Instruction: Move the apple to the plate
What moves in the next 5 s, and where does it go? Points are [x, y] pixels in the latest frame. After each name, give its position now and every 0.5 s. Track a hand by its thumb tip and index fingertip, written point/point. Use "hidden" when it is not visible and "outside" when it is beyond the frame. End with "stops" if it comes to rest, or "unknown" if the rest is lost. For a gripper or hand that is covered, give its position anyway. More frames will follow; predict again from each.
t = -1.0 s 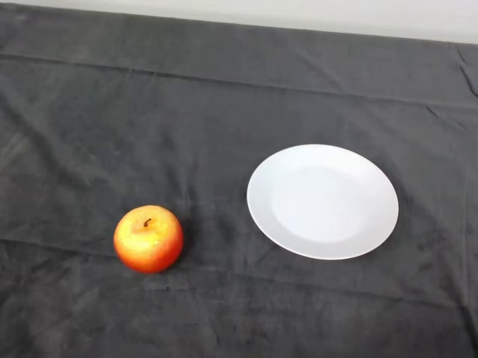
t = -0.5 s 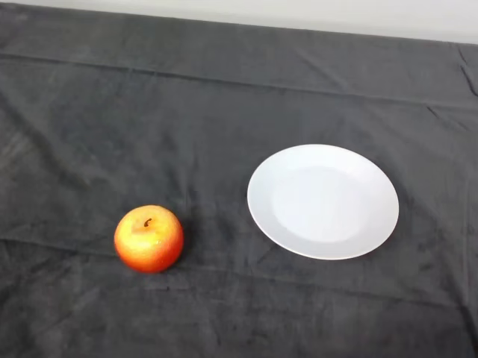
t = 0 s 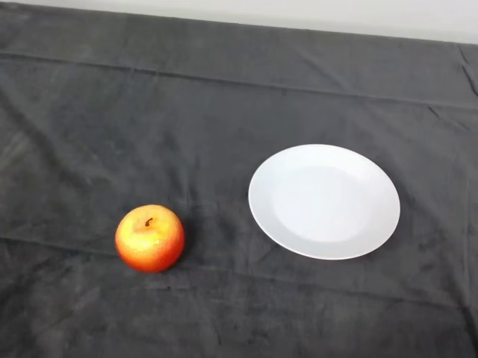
red and yellow apple: [149, 239] [149, 239] [149, 239] [149, 239] [159, 237] [166, 231] [170, 220] [176, 218] [181, 189] [237, 183] [277, 186]
black robot hand: outside outside [63, 263]/[0, 145] [125, 269]/[0, 144] [175, 275]/[71, 139] [199, 269]/[114, 129] [206, 245]/[193, 181] [214, 242]/[202, 179] [220, 217]/[209, 149] [273, 214]/[267, 143] [311, 220]/[312, 149]

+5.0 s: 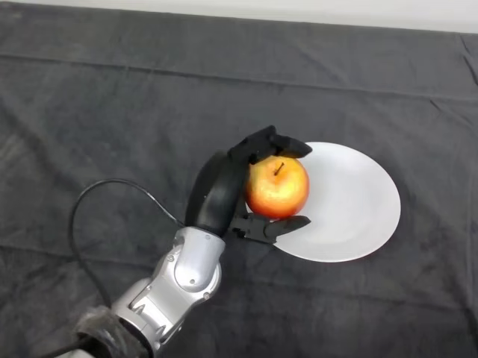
red and yellow apple: [277, 186] [297, 194] [305, 191] [311, 201] [307, 198] stops
black robot hand: [311, 220]/[312, 149] [330, 228]/[334, 159] [338, 226]/[344, 156] [338, 242]/[323, 113] [293, 227]/[258, 74] [223, 191]/[147, 20] [148, 192]/[29, 32] [67, 210]/[0, 67] outside outside outside

